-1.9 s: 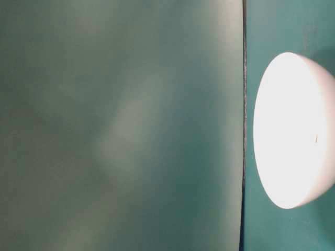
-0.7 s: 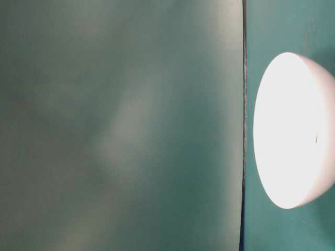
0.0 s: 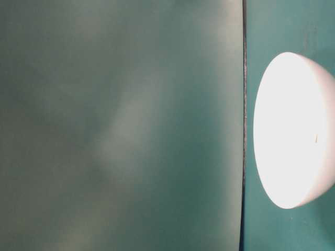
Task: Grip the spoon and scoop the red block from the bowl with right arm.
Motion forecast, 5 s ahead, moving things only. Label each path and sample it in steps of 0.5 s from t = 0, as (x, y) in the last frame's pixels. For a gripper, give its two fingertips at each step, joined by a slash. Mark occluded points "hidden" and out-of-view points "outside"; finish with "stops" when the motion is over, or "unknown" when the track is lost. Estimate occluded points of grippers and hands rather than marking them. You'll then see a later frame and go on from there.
red plastic spoon: hidden hidden hidden hidden hidden hidden hidden (308, 11) (203, 57) (119, 92) (131, 106)
black robot gripper: outside outside outside outside outside outside outside outside (146, 26)/(158, 25) (111, 56)/(121, 54) (118, 85)/(126, 80)

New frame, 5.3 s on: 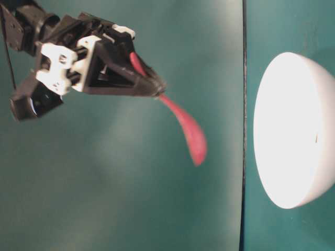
red plastic spoon: (177, 111) (219, 82) (265, 76) (277, 81) (285, 86) (283, 102) (280, 118) (282, 117) (290, 94) (241, 89) (181, 88)
small red block: (322, 139) (322, 139) (322, 139) (322, 139) (321, 142) (313, 154) (306, 166) (303, 165) (307, 143) (252, 137) (186, 134)
black robot gripper: (158, 94)/(164, 87) (195, 63)/(199, 56) (241, 57)/(242, 52) (254, 61)/(255, 57) (263, 67)/(264, 62) (262, 83)/(264, 78) (262, 100)/(263, 95) (266, 98)/(268, 93) (278, 71)/(281, 66) (229, 64)/(234, 58) (168, 60)/(177, 54)

